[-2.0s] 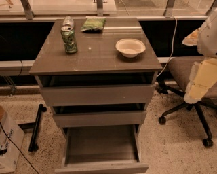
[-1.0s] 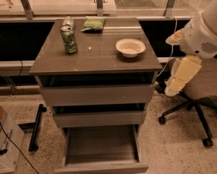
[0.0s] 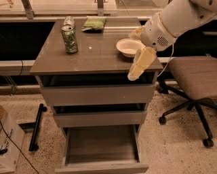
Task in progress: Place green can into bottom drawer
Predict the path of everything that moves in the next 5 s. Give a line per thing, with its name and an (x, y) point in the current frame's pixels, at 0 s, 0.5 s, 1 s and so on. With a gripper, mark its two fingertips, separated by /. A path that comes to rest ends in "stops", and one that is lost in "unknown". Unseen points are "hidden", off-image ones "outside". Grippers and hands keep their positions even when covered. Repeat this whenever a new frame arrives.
green can: (69, 40) (69, 40) (69, 40) (69, 40) (69, 40) (69, 40) (69, 40) (69, 40) (69, 40) (72, 38) (74, 35)
robot gripper: (131, 79)/(129, 35) (127, 79)/(127, 37) (112, 80)/(118, 42) (97, 69)/(108, 34) (86, 60)/(98, 29) (77, 55)/(90, 25) (70, 50)/(82, 22) (66, 47)/(76, 21) (61, 45)/(71, 23) (64, 40)/(72, 22) (66, 35)/(73, 21)

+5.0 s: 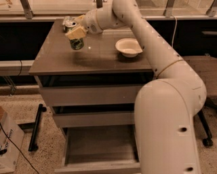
green can: (74, 35) (86, 49) (97, 64) (105, 77) (106, 91) (107, 104) (108, 110) (109, 114) (111, 121) (115, 126) (120, 133)
robot gripper: (66, 35)/(73, 21) (77, 50)/(84, 34) (88, 65)/(95, 47) (96, 79)/(103, 61) (97, 92)/(105, 76) (99, 105)/(106, 91) (100, 111)/(107, 98) (101, 115)/(108, 102) (102, 122)/(109, 109) (106, 127)/(113, 115) (112, 133)/(119, 122)

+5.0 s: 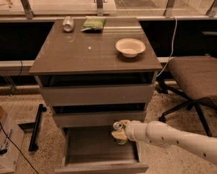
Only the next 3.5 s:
green can: (120, 133) (119, 134) (117, 137) (117, 140) (118, 142) (119, 144) (121, 145) (121, 144)
robot gripper: (112, 133)/(119, 122) (111, 135)/(118, 124) (110, 137)/(117, 126) (110, 140)/(118, 130) (112, 143)/(119, 133) (114, 144)/(121, 136) (116, 145)/(123, 137) (116, 144)/(123, 136)

